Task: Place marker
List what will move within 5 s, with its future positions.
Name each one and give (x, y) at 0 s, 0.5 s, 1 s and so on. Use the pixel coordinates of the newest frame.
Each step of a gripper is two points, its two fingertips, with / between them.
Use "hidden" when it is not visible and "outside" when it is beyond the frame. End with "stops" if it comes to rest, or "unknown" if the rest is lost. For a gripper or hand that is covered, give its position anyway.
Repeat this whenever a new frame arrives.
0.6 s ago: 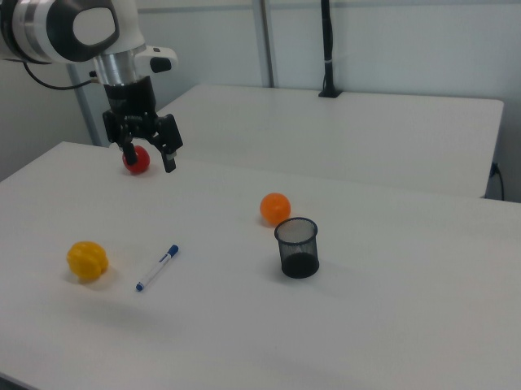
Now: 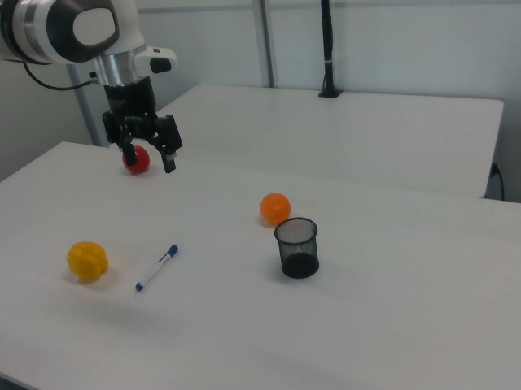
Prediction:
blue and white marker: (157, 268) (157, 268) (157, 268) (157, 268) (157, 268) (157, 268) (158, 268) (152, 242) (150, 216) (199, 207) (247, 197)
gripper: (171, 170)/(136, 164) (158, 171)/(125, 165) (170, 204)/(140, 198) (174, 238)/(145, 234) (172, 255)/(150, 253) (174, 259)/(161, 258) (170, 259)/(165, 258) (169, 246)/(164, 246) (162, 208)/(157, 207) (214, 210)/(209, 208) (270, 188)/(265, 187)

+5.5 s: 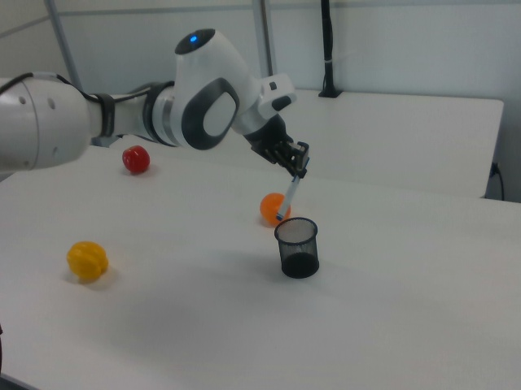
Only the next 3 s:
blue and white marker: (293, 188) (296, 206) (299, 223) (302, 240) stops
gripper: (304, 174)/(298, 174) (313, 190)/(307, 189) (311, 201)/(305, 200) (319, 201)/(292, 195) (303, 186)/(272, 181) (235, 180)/(203, 178) (182, 184)/(148, 182)

